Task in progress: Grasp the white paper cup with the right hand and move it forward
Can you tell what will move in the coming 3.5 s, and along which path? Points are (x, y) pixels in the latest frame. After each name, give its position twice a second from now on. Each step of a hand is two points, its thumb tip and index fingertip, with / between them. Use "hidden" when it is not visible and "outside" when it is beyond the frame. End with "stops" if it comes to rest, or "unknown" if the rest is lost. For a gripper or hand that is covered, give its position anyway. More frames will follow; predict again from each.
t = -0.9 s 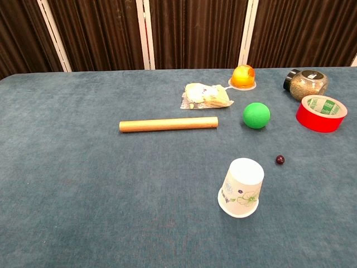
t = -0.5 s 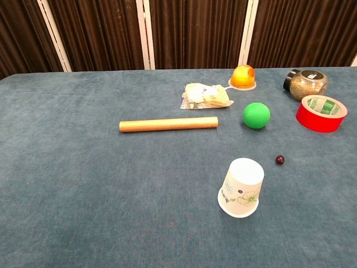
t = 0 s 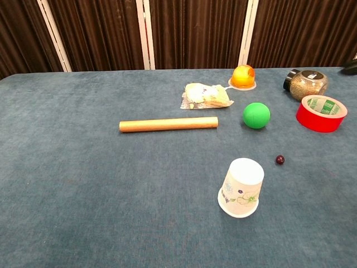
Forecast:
white paper cup with flower print: (241, 188) (241, 188) (241, 188) (243, 189) (253, 187) (263, 156) (280, 145) (286, 148)
white and black five-fingered robot hand: (356, 123)/(341, 71) (317, 202)/(254, 146) (283, 206)/(227, 153) (269, 206)/(222, 162) (262, 192)/(237, 174) (272, 160)/(250, 143) (287, 149)/(269, 133) (301, 157)/(271, 124)

